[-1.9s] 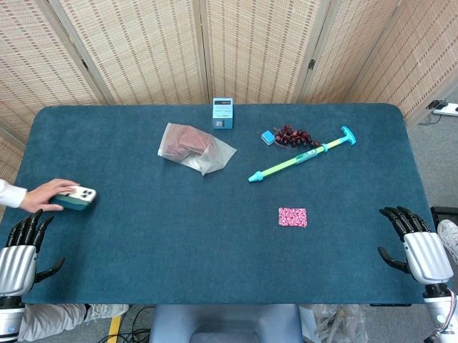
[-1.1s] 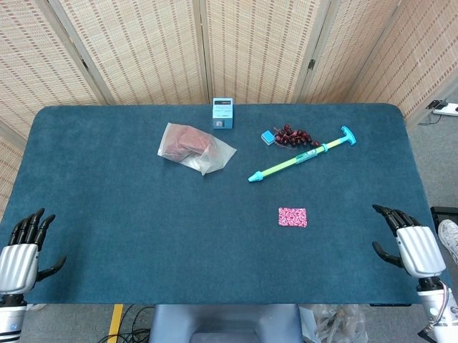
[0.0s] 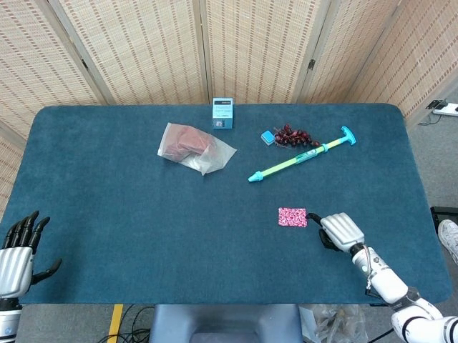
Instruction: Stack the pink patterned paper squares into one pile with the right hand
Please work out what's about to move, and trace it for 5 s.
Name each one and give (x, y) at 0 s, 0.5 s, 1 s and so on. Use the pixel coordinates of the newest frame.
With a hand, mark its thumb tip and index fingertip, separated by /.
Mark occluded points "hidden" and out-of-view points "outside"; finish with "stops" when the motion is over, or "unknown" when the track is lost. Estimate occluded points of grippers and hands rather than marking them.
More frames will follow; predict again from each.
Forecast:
pink patterned paper square: (293, 217) (293, 217) (294, 228) (296, 240) (297, 245) stops
pink patterned paper square: hidden hidden (293, 217) (293, 217) (293, 217) (293, 217) (305, 215) (315, 215) (315, 215) (319, 214) (321, 214)
right robot hand: (321, 231)/(307, 217) (308, 228)/(294, 215) (310, 241)/(295, 228) (312, 251)/(297, 238) (306, 242)/(292, 229) (302, 233)/(289, 221) (313, 231)/(301, 219) (327, 231)/(314, 218) (322, 230)/(309, 218) (324, 228)/(312, 215) (314, 222)/(303, 207)

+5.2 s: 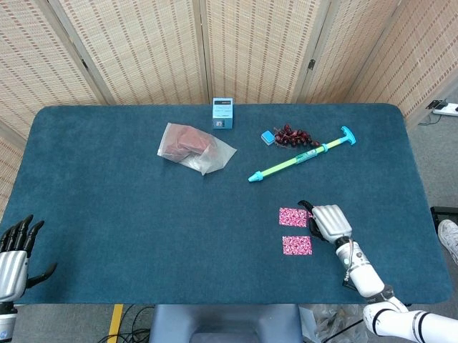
pink patterned paper square: (293, 217) (293, 217) (293, 217) (293, 217) (293, 217) (293, 217) (293, 217) (292, 219) (296, 234) (299, 245) (297, 245)
right robot hand: (310, 219)/(298, 203) (308, 218)/(297, 208) (300, 235)/(298, 209) (301, 235)/(300, 207) (301, 231)/(298, 206) (297, 229)/(295, 207) (297, 229)/(295, 208) (297, 229)/(294, 209) (301, 243)/(297, 224) (305, 254)/(299, 235) (302, 256)/(296, 232)

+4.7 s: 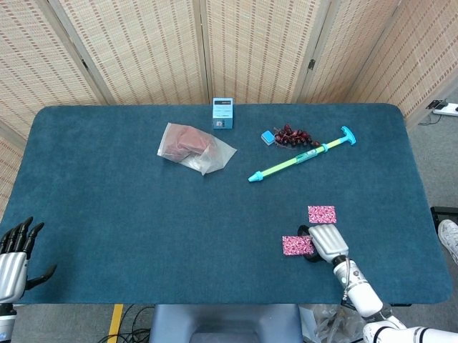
pink patterned paper square: (322, 214) (322, 214) (322, 214) (322, 214) (322, 214) (321, 214) (321, 216) (312, 229) (301, 242) (296, 247) (297, 247)
right robot hand: (304, 255)/(298, 234) (301, 256)/(294, 232) (317, 237)/(312, 213) (325, 225)/(322, 201) (324, 225)/(320, 203) (324, 225)/(320, 204) (324, 226)/(321, 206) (316, 238)/(312, 218) (305, 251)/(300, 231) (303, 256)/(296, 234) (303, 255)/(297, 228)

